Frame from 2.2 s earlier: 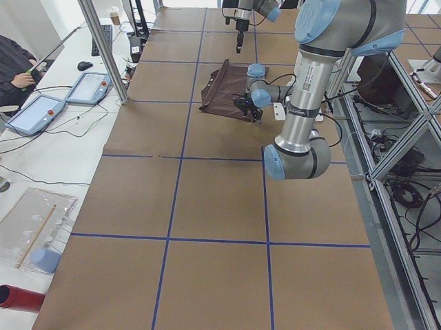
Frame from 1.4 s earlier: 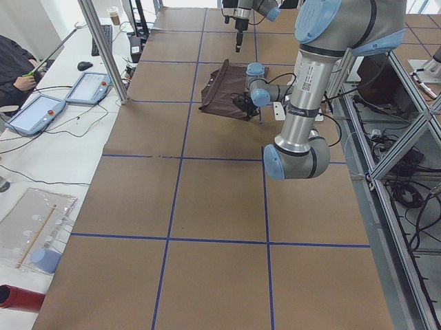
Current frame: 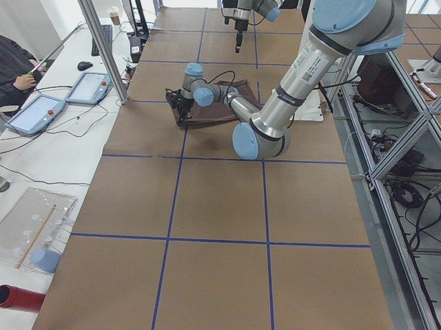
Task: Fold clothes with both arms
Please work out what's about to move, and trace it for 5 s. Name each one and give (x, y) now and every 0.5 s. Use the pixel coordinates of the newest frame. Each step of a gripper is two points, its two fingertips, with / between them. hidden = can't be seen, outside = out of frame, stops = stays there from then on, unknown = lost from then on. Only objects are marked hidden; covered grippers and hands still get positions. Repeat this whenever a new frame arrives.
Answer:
robot's left gripper: (181, 123)/(181, 122) (169, 116)/(169, 115) (164, 112)/(163, 110) (162, 114)/(158, 101) (177, 111)/(174, 98) (194, 105)/(192, 92) (197, 107)/(194, 94) stops
robot's right gripper: (237, 54)/(237, 51) (237, 54)/(237, 51) (237, 54)/(237, 51) (235, 58)/(235, 54) (232, 69)/(233, 63) (239, 87)/(238, 77) (243, 92)/(242, 81) (245, 91)/(244, 80) (246, 91)/(245, 80) (245, 89)/(244, 78) (243, 86)/(242, 75)

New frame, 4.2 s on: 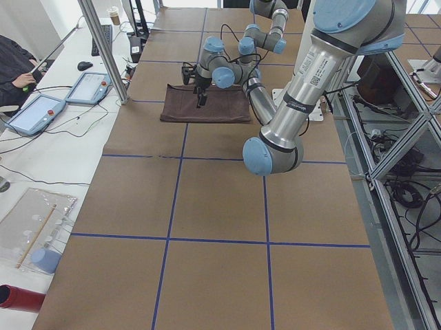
robot's left gripper: (198, 108)/(195, 95) (198, 108)/(195, 95) (199, 108)/(196, 95) (200, 108)/(197, 95) (213, 115)/(208, 102) (240, 120)/(232, 109) (250, 122)/(242, 111) (251, 123)/(243, 114) (248, 121)/(245, 118) (248, 117)/(248, 117) (249, 116)/(249, 116)
robot's right gripper: (246, 91)/(245, 79) (244, 88)/(243, 77) (243, 84)/(242, 73) (243, 81)/(242, 70) (236, 78)/(235, 69) (233, 74)/(232, 66) (231, 73)/(231, 65) (231, 72)/(230, 65) (231, 72)/(230, 65) (231, 72)/(230, 65) (234, 76)/(236, 69)

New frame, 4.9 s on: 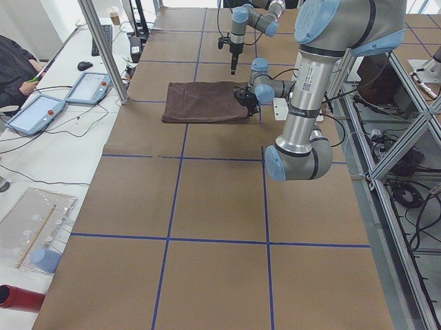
dark brown shirt: (207, 102) (207, 102) (207, 102) (207, 102) (207, 102) (207, 102) (207, 102) (207, 102) (212, 103) (218, 104) (221, 105)
robot's left gripper: (249, 116)/(249, 116) (249, 116)/(249, 116) (249, 116)/(249, 115) (249, 116)/(249, 115) (249, 115)/(249, 115) (249, 115)/(249, 115) (249, 115)/(249, 115) (249, 115)/(249, 115) (249, 114)/(249, 114) (259, 103)/(259, 103) (272, 95)/(272, 95)
robot's right gripper: (233, 75)/(234, 67) (239, 86)/(244, 79) (240, 91)/(246, 84) (241, 91)/(247, 84) (242, 91)/(248, 84) (243, 92)/(248, 85) (243, 92)/(248, 86) (243, 91)/(246, 88) (243, 90)/(243, 89) (246, 85)/(246, 85) (256, 80)/(256, 80)

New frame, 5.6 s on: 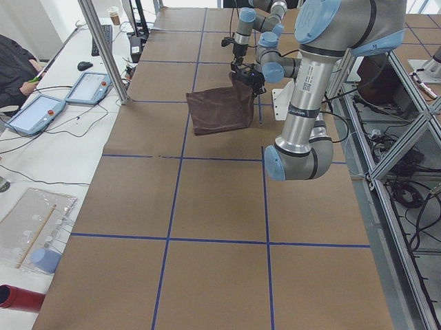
robot's left gripper: (254, 97)/(253, 96) (218, 110)/(218, 109) (188, 127)/(184, 119) (178, 129)/(174, 115) (163, 135)/(162, 120) (157, 140)/(157, 124) stops
robot's right gripper: (234, 78)/(234, 77) (205, 88)/(206, 87) (180, 86)/(185, 82) (178, 81)/(185, 76) (192, 85)/(198, 77) (206, 96)/(207, 85) (201, 103)/(200, 93) (184, 102)/(184, 91) (182, 99)/(181, 89) (195, 99)/(194, 89) (199, 100)/(198, 89)

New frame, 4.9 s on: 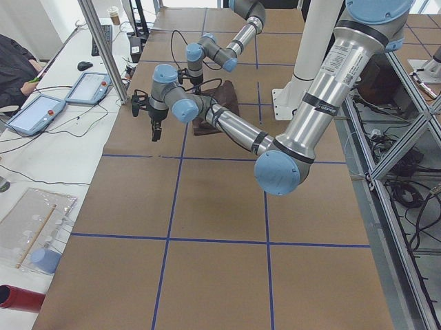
robot's left gripper: (154, 141)/(153, 125) (155, 140)/(154, 124) (155, 139)/(155, 123) (169, 132)/(168, 117) (193, 123)/(189, 110) (194, 124)/(191, 115) (195, 129)/(192, 119) (199, 126)/(196, 117) (201, 127)/(199, 119) (200, 124)/(200, 123) (190, 124)/(190, 123)
robot's right gripper: (199, 100)/(198, 89) (193, 96)/(191, 85) (183, 91)/(181, 79) (185, 90)/(184, 80) (182, 82)/(183, 74) stops

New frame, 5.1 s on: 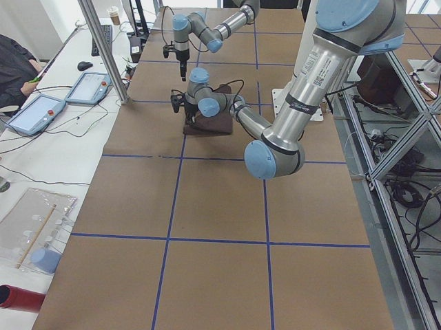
robot's left gripper: (188, 124)/(188, 124) (180, 135)/(180, 134) (175, 138)/(172, 127) stops
robot's right gripper: (185, 81)/(185, 73) (185, 80)/(186, 72) (190, 86)/(191, 79) (198, 99)/(199, 91) (201, 104)/(201, 98) (200, 106)/(200, 102) (201, 108)/(200, 103) (200, 106)/(200, 105) (199, 105)/(199, 104) stops

